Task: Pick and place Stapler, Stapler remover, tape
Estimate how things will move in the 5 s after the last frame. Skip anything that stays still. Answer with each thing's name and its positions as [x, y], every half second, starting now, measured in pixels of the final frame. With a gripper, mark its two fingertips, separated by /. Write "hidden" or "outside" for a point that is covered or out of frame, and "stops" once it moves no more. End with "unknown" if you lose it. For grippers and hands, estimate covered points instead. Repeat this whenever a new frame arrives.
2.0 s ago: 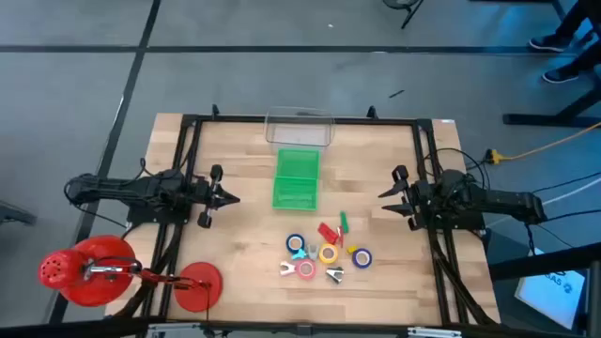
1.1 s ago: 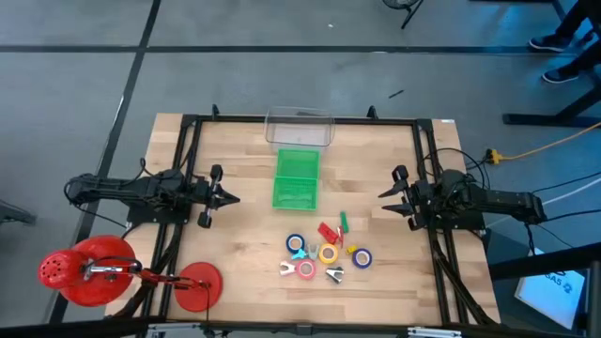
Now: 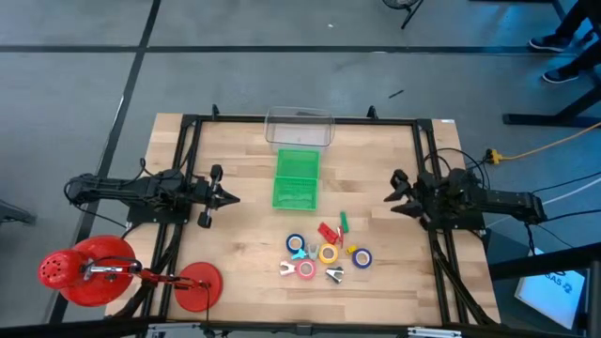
robot's right gripper: [392, 211]/[386, 202] [398, 204]/[391, 193] [395, 207]/[383, 198] [388, 217]/[375, 210] [379, 235]/[372, 226] [374, 238]/[367, 228] [361, 240]/[357, 230] [370, 258]/[365, 248] [370, 272]/[364, 263] [369, 269]/[364, 263] [364, 277]/[362, 275]

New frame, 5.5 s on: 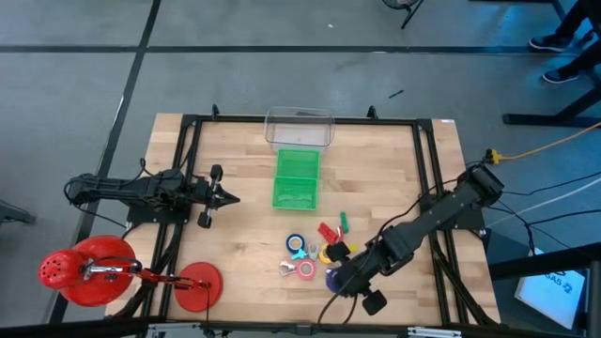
purple tape roll: [337, 280] [312, 238] [292, 205] hidden hidden hidden [299, 166] stops
robot's right gripper: [340, 292]/[339, 289] [313, 270]/[311, 268] [291, 199]/[289, 196] [287, 167]/[287, 164] [293, 170]/[293, 168] [295, 174]/[295, 167] [299, 173]/[299, 160] [287, 172]/[287, 159] [288, 217]/[284, 204] [296, 271]/[289, 256] [305, 282]/[300, 268]

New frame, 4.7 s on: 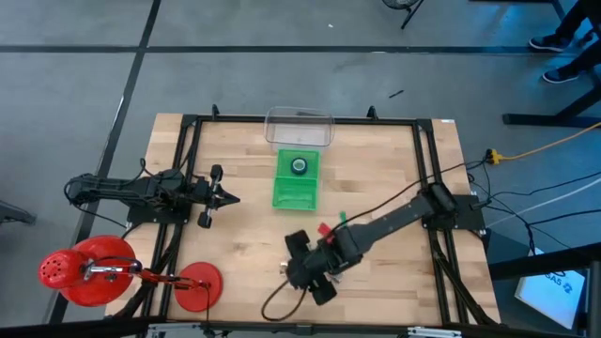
pink tape roll: hidden hidden hidden [305, 269] hidden hidden hidden [274, 263] [278, 235] hidden hidden
robot's right gripper: [300, 281]/[293, 266] [309, 280]/[305, 266] [306, 283]/[301, 269] [311, 285]/[306, 271] [310, 281]/[307, 274] [309, 287]/[308, 284] [285, 292]/[284, 289] [278, 272]/[276, 269] [279, 232]/[278, 229] [282, 197]/[281, 195] [287, 175]/[287, 173]

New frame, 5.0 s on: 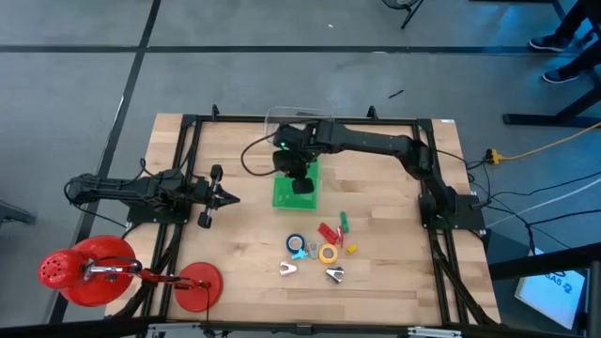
pink tape roll: hidden [296, 161] [300, 163] [298, 163] [290, 169] stops
robot's right gripper: [287, 176]/[286, 173] [295, 165]/[295, 163] [297, 166]/[297, 163] [297, 166]/[297, 162] [298, 172]/[297, 161] [299, 171]/[299, 160] [298, 197]/[295, 186] [305, 250]/[298, 240] [324, 301]/[314, 293] [331, 294]/[324, 283] [325, 267]/[322, 256]

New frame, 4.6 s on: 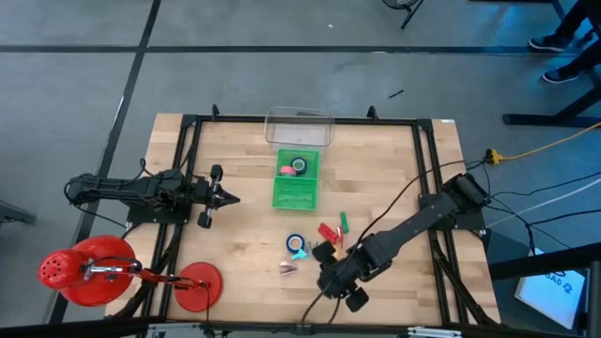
yellow tape roll: [328, 253] hidden hidden hidden hidden hidden [287, 260] [277, 223] [275, 178] [283, 147] [292, 141]
robot's right gripper: [329, 288]/[322, 277] [326, 265]/[325, 254] [328, 265]/[328, 255] [326, 255]/[327, 249] [328, 257]/[328, 254] [307, 277]/[306, 274] [287, 275]/[285, 272] [273, 235]/[272, 232] [271, 187]/[271, 184] [281, 151]/[281, 148] [286, 137]/[286, 134]

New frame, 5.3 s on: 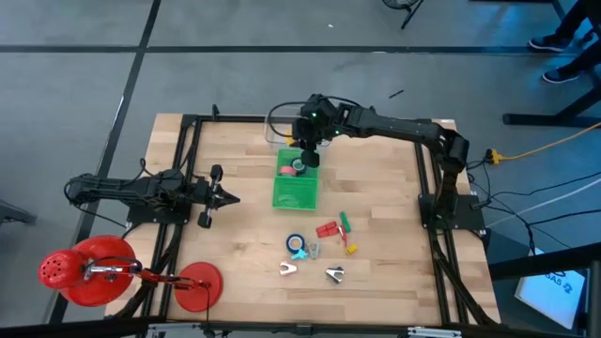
yellow tape roll: [297, 138] [297, 144] [301, 158] [307, 165] [307, 166] hidden hidden [307, 166] stops
robot's right gripper: [290, 145]/[290, 143] [292, 151]/[292, 148] [298, 164]/[298, 162] [305, 173]/[305, 170] [304, 170]/[304, 160] [289, 179]/[287, 168] [294, 227]/[288, 215] [289, 234]/[289, 221] [293, 251]/[294, 238] [294, 257]/[294, 248] [295, 258]/[295, 255]

